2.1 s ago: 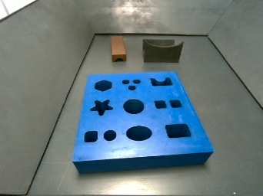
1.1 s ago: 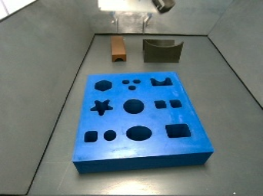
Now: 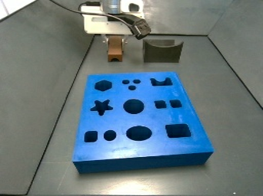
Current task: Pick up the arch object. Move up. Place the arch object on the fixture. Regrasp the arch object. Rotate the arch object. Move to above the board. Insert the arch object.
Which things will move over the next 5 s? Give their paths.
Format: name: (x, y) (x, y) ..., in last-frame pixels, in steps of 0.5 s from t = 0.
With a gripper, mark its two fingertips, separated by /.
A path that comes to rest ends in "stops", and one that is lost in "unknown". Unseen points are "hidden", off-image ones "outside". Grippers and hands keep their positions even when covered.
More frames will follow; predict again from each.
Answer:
brown arch block: (115, 49) (116, 48) (115, 48) (115, 42) (114, 31) (114, 18) (114, 6) (124, 4) (134, 2) (144, 1) (154, 1)
gripper: (121, 50)/(112, 50) (121, 49)/(111, 49) (121, 49)/(111, 50) (121, 43)/(111, 43) (121, 34)/(111, 34) (121, 21)/(110, 22) (120, 6)/(108, 6) outside outside outside (159, 4)/(146, 5)

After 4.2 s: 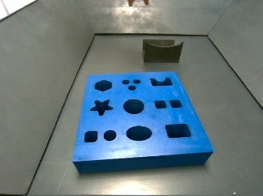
brown arch block: (138, 1) (148, 1) (158, 1) (162, 3) (165, 5) (167, 13) (167, 29) (166, 39) (165, 41) stops
gripper: outside outside (162, 4)/(149, 6) (169, 5)/(156, 6) (174, 5)/(161, 6) (171, 20)/(159, 20) (170, 40)/(159, 40) (170, 46)/(159, 46) (179, 36)/(154, 36) (183, 17)/(156, 16) outside

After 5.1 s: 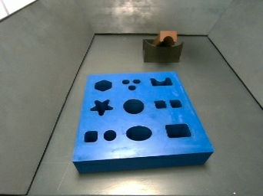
brown arch block: (165, 41) (165, 41) (165, 41) (165, 41) (165, 41) (165, 41) (165, 41) (165, 41) (164, 40) (159, 32) (147, 13)
gripper: outside outside outside outside outside outside outside (184, 14)/(155, 14) (180, 34)/(154, 35) (169, 31)/(158, 32) (157, 6)/(145, 7)

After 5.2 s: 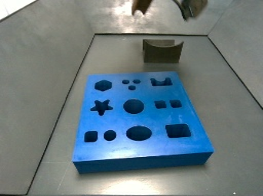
brown arch block: (142, 5) (125, 0) (118, 1) (122, 7) (121, 10) (118, 11) (116, 12) stops

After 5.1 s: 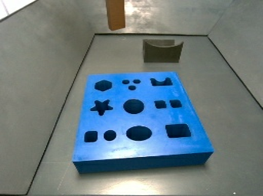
brown arch block: (116, 13) (116, 12) (114, 14) (115, 22) (116, 31) (116, 35) stops
gripper: outside outside outside (109, 11)/(121, 11) (110, 25)/(122, 25) (110, 25)/(122, 25) (103, 25)/(130, 25) (101, 5)/(130, 5) (100, 4)/(128, 1) (102, 5)/(126, 0) (105, 6)/outside

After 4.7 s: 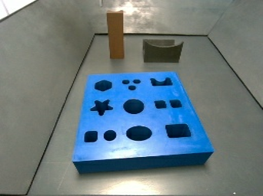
brown arch block: (116, 35) (116, 35) (116, 35) (116, 35) (116, 35) (116, 35) (116, 35) (116, 35) (116, 35) (114, 32) (112, 21)
gripper: (103, 6)/outside (107, 7)/outside (111, 7)/outside (116, 7)/outside (121, 7)/outside (125, 6)/(104, 0) (128, 4)/(101, 2) (129, 3)/(100, 3) (128, 16)/(100, 15) (121, 27)/(109, 27) (120, 12)/(107, 11)

